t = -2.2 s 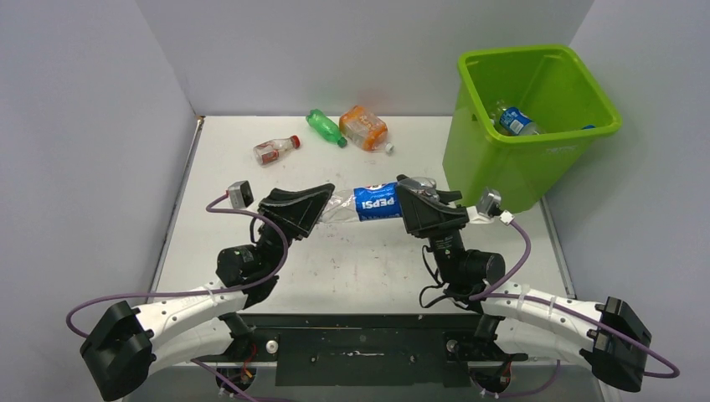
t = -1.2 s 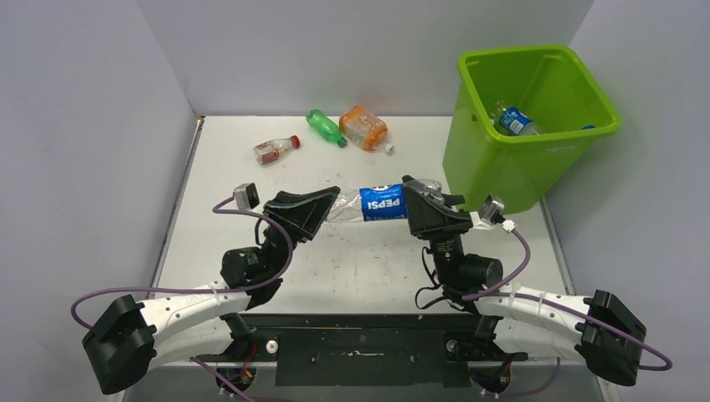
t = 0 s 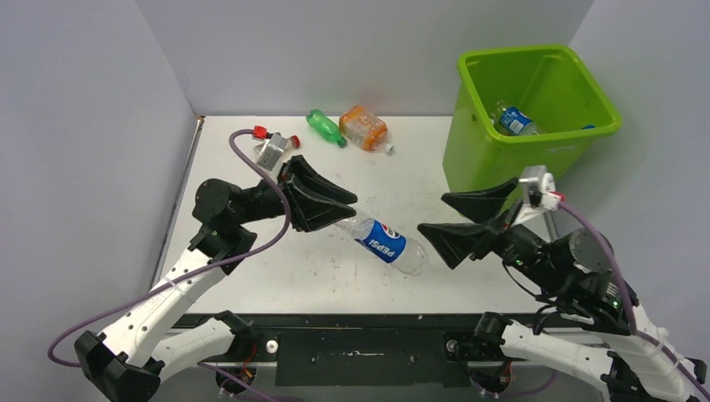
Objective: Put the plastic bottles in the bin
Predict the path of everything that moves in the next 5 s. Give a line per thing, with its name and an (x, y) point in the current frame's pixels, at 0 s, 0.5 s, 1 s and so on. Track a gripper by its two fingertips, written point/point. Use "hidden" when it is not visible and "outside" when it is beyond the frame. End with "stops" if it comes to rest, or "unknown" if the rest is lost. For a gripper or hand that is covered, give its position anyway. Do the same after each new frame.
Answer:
clear Pepsi bottle with blue label: (379, 239) (374, 264) (356, 260) (359, 254) (370, 250) (381, 235) (393, 221) (394, 222) (383, 222) (373, 221) (376, 218)
robot's left gripper: (356, 198)/(355, 208) (360, 218)/(357, 227) (360, 214)/(358, 222) (367, 197)/(366, 205) (367, 194)/(368, 201) (335, 189)/(339, 219) (381, 219)/(378, 253) (399, 239)/(394, 261) (388, 243)/(385, 257) (375, 231)/(378, 247) (375, 235)/(378, 251)
robot's right gripper: (417, 223)/(440, 194) (365, 249)/(382, 217) (353, 251)/(370, 220) (353, 244)/(369, 213) (339, 236)/(348, 223) (370, 219)/(378, 208) (387, 203)/(391, 192) (391, 205)/(394, 196) (371, 214)/(383, 193) (382, 189)/(408, 166) (378, 193)/(389, 185)

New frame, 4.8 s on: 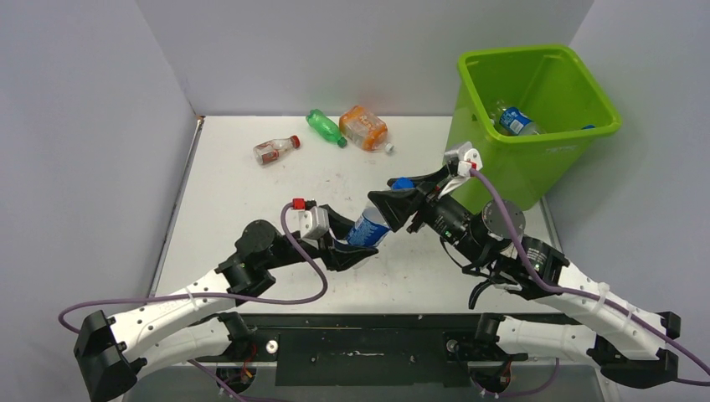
clear Pepsi bottle with blue label: (374, 222) (382, 210) (476, 103) (491, 87) (488, 80) hidden hidden (527, 124) stops
robot's left gripper: (374, 232)/(378, 247) (368, 220)/(378, 261) (345, 200)/(366, 236) (339, 194)/(365, 225) (335, 191)/(363, 221) (308, 179)/(345, 193) (291, 181)/(328, 187) (258, 159)/(288, 146) (257, 168)/(268, 142) (266, 170)/(272, 142) (269, 156)/(271, 149)
robot's right gripper: (372, 190)/(388, 179) (384, 186)/(397, 177) (506, 62)/(528, 65) (512, 31)/(539, 41) (545, 18)/(568, 30) (550, 42)/(582, 63) (421, 46)/(469, 59) (371, 189)/(407, 183) (376, 222)/(407, 215) stops

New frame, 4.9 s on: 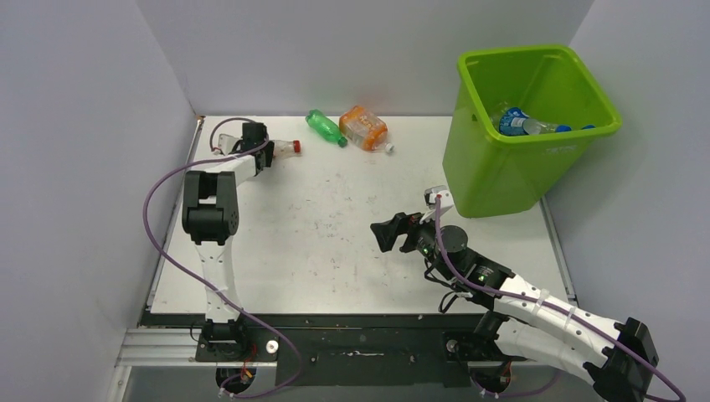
small clear bottle with red cap: (275, 149) (284, 166) (300, 184) (303, 194) (305, 199) (328, 191) (356, 213) (361, 235) (359, 236) (357, 232) (355, 227)
robot's left gripper: (269, 157)/(270, 150) (273, 166)/(275, 158) (294, 188)/(296, 183) (292, 196)/(294, 193) (300, 205)/(302, 202) (287, 210)/(301, 201) (309, 204)/(330, 241) (344, 227)/(351, 269) (351, 232)/(355, 252) (355, 227)/(364, 250) (355, 224)/(365, 246)
robot's right gripper: (372, 225)/(402, 217) (374, 224)/(402, 216) (355, 220)/(375, 213) (324, 230)/(345, 222) (316, 215)/(335, 210) (333, 214)/(343, 211) (373, 215)/(386, 206) (372, 241)/(382, 231) (360, 244)/(370, 233) (368, 238)/(386, 214) (349, 219)/(358, 211)

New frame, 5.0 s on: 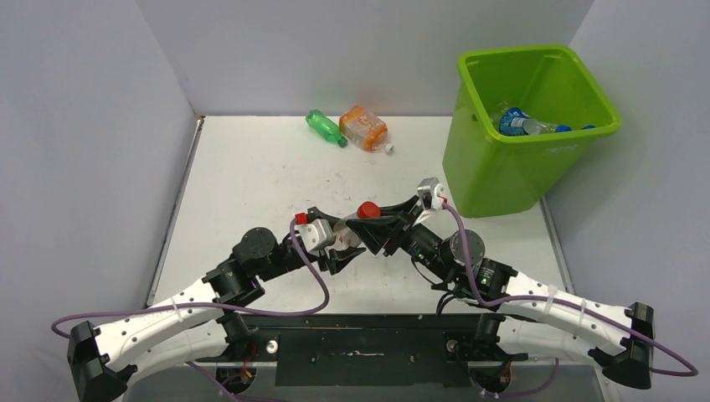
small clear bottle with red cap: (355, 227) (416, 146) (483, 78) (524, 78) (542, 87) (536, 112) stops
robot's left gripper: (355, 224)/(365, 246) (329, 205)/(354, 242) (324, 200)/(352, 232) (315, 195)/(346, 224) (309, 195)/(342, 219) (303, 192)/(338, 212) (292, 164)/(326, 161) (297, 144)/(317, 125) (312, 136)/(329, 117) (316, 137)/(330, 119) (318, 139)/(323, 132)
robot's right gripper: (350, 218)/(358, 211) (450, 112)/(468, 107) (474, 25)/(498, 31) (546, 28)/(562, 40) (557, 59)/(586, 87) (449, 51)/(485, 69) (389, 198)/(421, 196) (379, 229)/(408, 224) (382, 236)/(409, 231) stops

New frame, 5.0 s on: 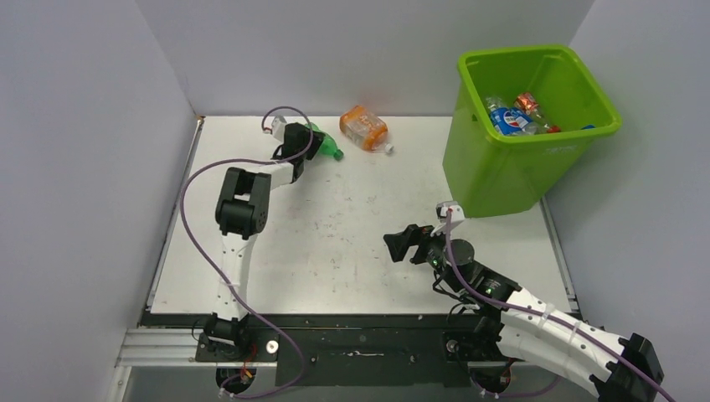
green plastic bottle: (321, 141) (296, 152) (290, 183) (297, 194) (308, 187) (318, 197) (329, 211) (339, 226) (344, 229) (348, 228) (361, 215)
robot's left gripper: (317, 143)/(321, 135) (289, 147)/(291, 140) (287, 180)/(288, 176) (294, 194)/(295, 190) (272, 191)/(293, 187) (288, 189)/(313, 229) (335, 213)/(340, 255) (330, 208)/(337, 236) (338, 212)/(348, 233) (349, 219)/(362, 239) (345, 219)/(362, 244)
robot's right gripper: (385, 236)/(413, 230) (359, 210)/(385, 202) (313, 241)/(339, 223) (304, 227)/(323, 216) (320, 226)/(330, 219) (363, 227)/(373, 218) (350, 248)/(359, 239) (350, 247)/(359, 237) (355, 236)/(382, 211) (342, 216)/(366, 200) (344, 207)/(355, 202)

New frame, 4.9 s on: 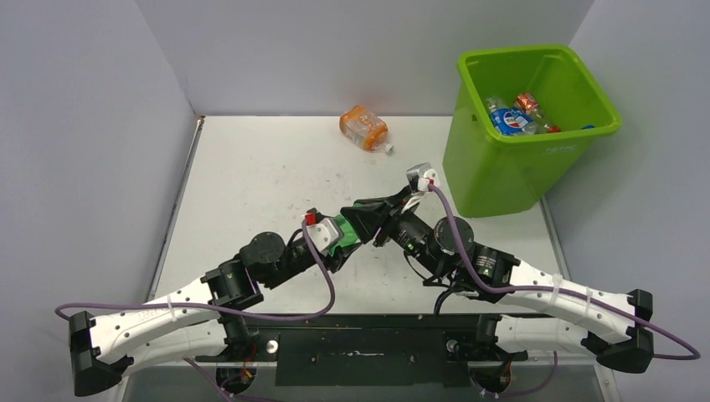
green plastic bottle: (351, 227) (449, 120) hidden hidden (548, 119) stops
robot's left gripper: (348, 222)/(361, 241) (323, 205)/(352, 237) (312, 200)/(346, 224) (294, 195)/(332, 211) (287, 193)/(325, 203) (290, 196)/(328, 207) (299, 197)/(335, 211) (303, 199)/(337, 214) stops
robot's right gripper: (344, 207)/(354, 202) (457, 89)/(474, 90) (519, 17)/(535, 27) (585, 25)/(607, 64) (426, 31)/(463, 49) (359, 127)/(391, 129) (395, 146)/(417, 157) (383, 139)/(401, 150) (375, 140)/(389, 149) (367, 144)/(381, 152) (369, 153)/(375, 156)

